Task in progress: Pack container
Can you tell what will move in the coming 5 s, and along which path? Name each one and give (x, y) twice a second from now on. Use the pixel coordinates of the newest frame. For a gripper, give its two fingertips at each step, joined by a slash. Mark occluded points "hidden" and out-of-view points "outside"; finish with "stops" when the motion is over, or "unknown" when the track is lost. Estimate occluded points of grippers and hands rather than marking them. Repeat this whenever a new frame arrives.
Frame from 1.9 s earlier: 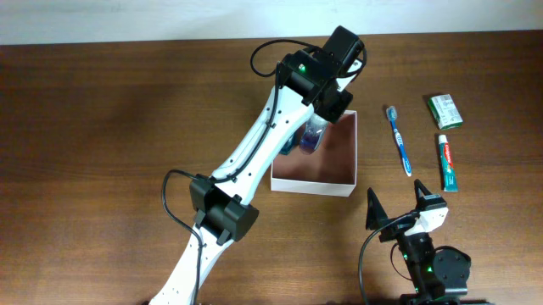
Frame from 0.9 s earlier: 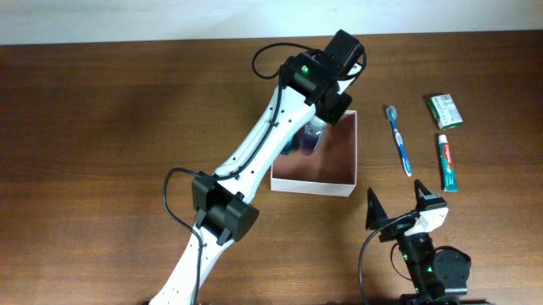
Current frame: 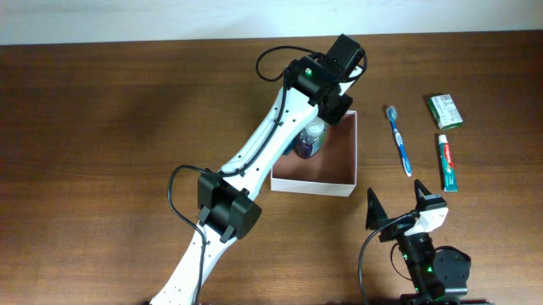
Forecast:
robot's left gripper: (323, 102)/(337, 111) (323, 67)/(346, 80) (259, 49)/(304, 68) (175, 42)/(228, 44) (141, 75)/(188, 71) (136, 83)/(182, 78) stops
robot's right gripper: (370, 190)/(411, 183) (370, 190)/(411, 183) (370, 190)/(411, 183) (370, 190)/(411, 183) (370, 190)/(411, 183) (367, 191)/(407, 182) (346, 211)/(381, 181) (385, 177)/(438, 151) (441, 99)/(498, 88) (437, 95)/(482, 93) (441, 77)/(486, 71)

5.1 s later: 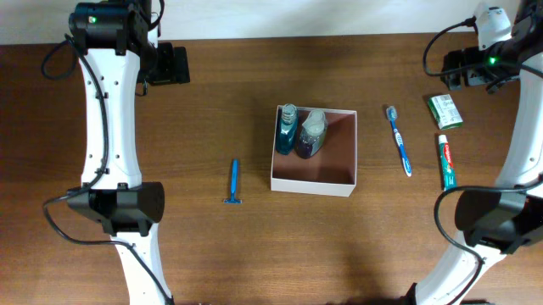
robot's right gripper: (442, 79)/(487, 71) (461, 95)/(502, 92) (438, 102)/(474, 99) (433, 102)/(469, 98) (431, 114)/(465, 110) (429, 114)/(463, 110) (429, 114)/(463, 109) (426, 117)/(460, 113) (432, 113)/(455, 110) (436, 112)/(451, 112) (443, 113)/(457, 115)

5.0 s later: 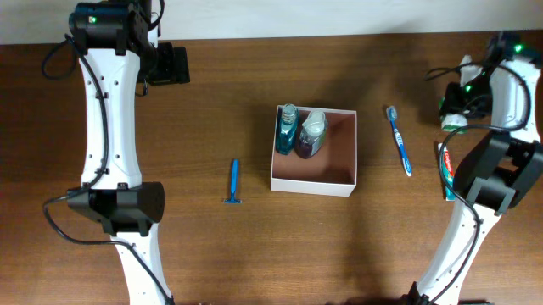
green and white soap box: (452, 114) (459, 103) (467, 83) (419, 136) (363, 137) (350, 150) (347, 150) (344, 148) (341, 148) (337, 152) (336, 151)
robot's right gripper: (443, 113)/(457, 115) (444, 99)/(457, 105) (452, 80)/(469, 86) (397, 135)/(414, 138) (350, 136)/(365, 138) (338, 148)/(352, 151) (333, 143)/(348, 146) (332, 142)/(348, 145) (330, 144)/(347, 147) (332, 145)/(350, 149) (384, 122)/(425, 130)

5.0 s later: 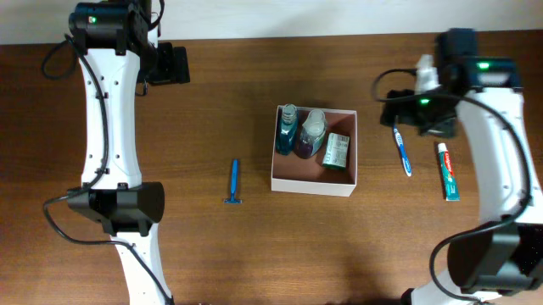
teal and red toothpaste tube: (448, 172) (448, 172) (448, 172) (448, 172) (448, 172) (448, 172) (448, 172) (448, 172) (452, 173) (449, 161) (428, 141)
robot's right gripper: (384, 122)/(425, 130) (427, 126)/(471, 133) (440, 139)/(481, 145) (439, 157)/(477, 164) (432, 170)/(470, 175) (434, 167)/(471, 169) (432, 168)/(469, 170) (435, 167)/(465, 168) (448, 169)/(454, 170) (446, 167)/(450, 168) (424, 129)/(427, 131)

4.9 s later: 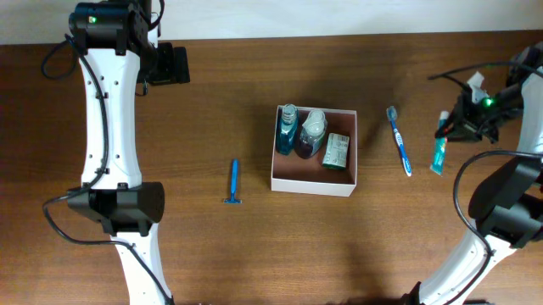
teal and red toothpaste tube: (440, 143) (377, 130) (341, 130) (327, 146) (323, 153) stops
robot's right gripper: (434, 135)/(437, 137) (364, 121)/(368, 123) (339, 122)/(345, 123) (339, 126)/(346, 128) (356, 119)/(377, 125) (393, 115)/(429, 120) (391, 141)/(427, 141) (386, 154)/(420, 152) (389, 154)/(420, 151) (386, 155)/(417, 150) (389, 154)/(406, 150)

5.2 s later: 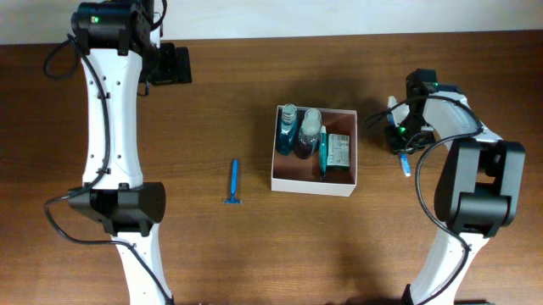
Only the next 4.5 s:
blue and white toothbrush: (399, 141) (399, 136) (388, 124) (363, 135) (338, 147) (333, 148) (320, 150) stops
robot's right gripper: (395, 153)/(400, 152) (399, 151)/(399, 151) (387, 133)/(387, 133) (358, 141)/(359, 141) (330, 157)/(330, 157) (327, 154)/(328, 154) (319, 146)/(331, 155) (344, 146)/(358, 158) (408, 150)/(443, 168) (417, 158)/(461, 162)

